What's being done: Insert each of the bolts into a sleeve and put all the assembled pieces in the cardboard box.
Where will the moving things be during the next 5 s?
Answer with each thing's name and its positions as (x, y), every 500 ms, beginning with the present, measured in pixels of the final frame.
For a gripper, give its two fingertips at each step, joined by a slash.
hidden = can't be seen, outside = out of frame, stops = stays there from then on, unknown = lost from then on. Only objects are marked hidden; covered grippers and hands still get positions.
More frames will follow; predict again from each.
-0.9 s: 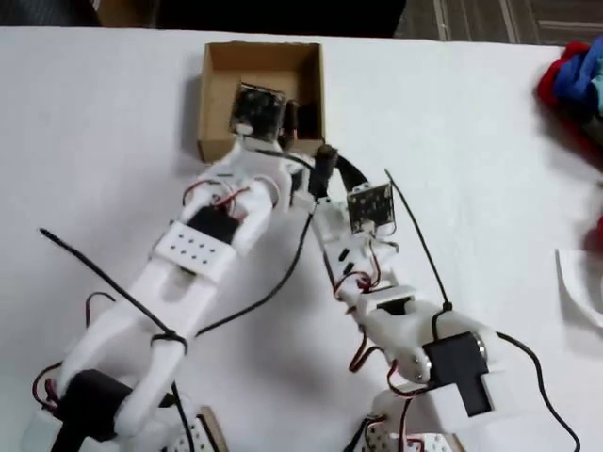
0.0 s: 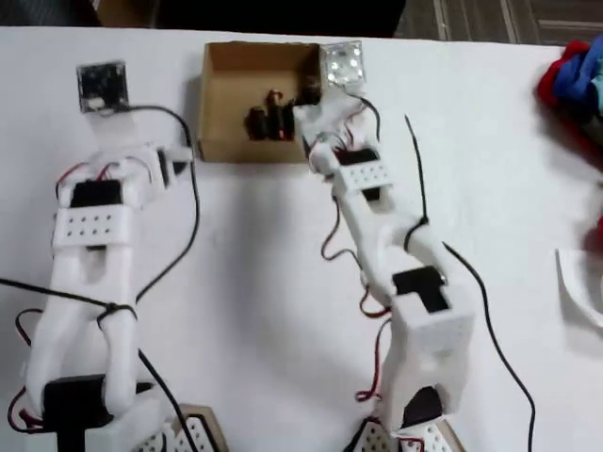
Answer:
bolt in black sleeve: (310, 100) (249, 92) (238, 100) (240, 105) (232, 110) (224, 114) (219, 117) stops
left gripper: (122, 155)/(141, 154) (135, 191)/(153, 189) (135, 193)/(153, 191) (135, 193)/(153, 191) (135, 193)/(153, 191) (135, 193)/(153, 191) (135, 199)/(158, 197) (135, 214)/(172, 210) (135, 229)/(186, 224) (152, 273)/(179, 272) (156, 294)/(168, 295)
right gripper: (305, 98)/(318, 94) (244, 91)/(257, 88) (235, 99)/(249, 95) (236, 103)/(261, 98) (256, 102)/(281, 98) (276, 102)/(300, 98) (323, 115)/(348, 113) (414, 147)/(438, 150) (504, 180)/(528, 186) (460, 266)/(477, 271) (417, 305)/(429, 306)

